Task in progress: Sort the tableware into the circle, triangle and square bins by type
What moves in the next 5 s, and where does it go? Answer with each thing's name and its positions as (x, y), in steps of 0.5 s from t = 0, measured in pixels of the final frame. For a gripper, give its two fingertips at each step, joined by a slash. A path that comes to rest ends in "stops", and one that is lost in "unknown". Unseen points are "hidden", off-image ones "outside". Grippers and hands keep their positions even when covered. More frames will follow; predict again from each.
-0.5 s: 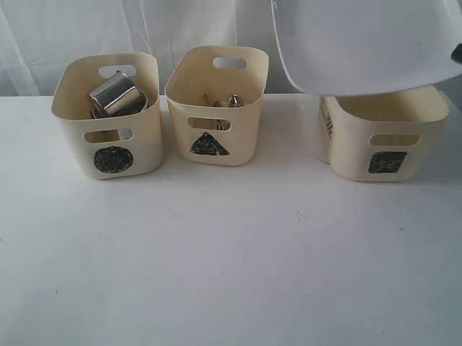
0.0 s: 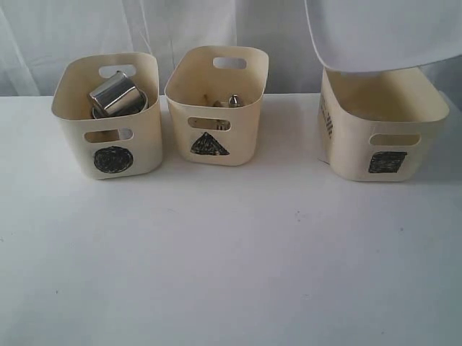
white square plate: (393, 11) (396, 39) (398, 68) (395, 82) (388, 86) (377, 86) (366, 86) (365, 89) stops
cream bin with square mark: (380, 121) (376, 122) (373, 123) (371, 121) (367, 116) (357, 113) (346, 111) (346, 115) (348, 118) stops
robot's right gripper: outside outside outside (441, 74)/(444, 74) (450, 71)/(453, 72) (431, 69)/(434, 70) (406, 75)/(409, 76) (417, 83)/(421, 84) (398, 91)/(429, 98) (410, 39)/(447, 48) outside

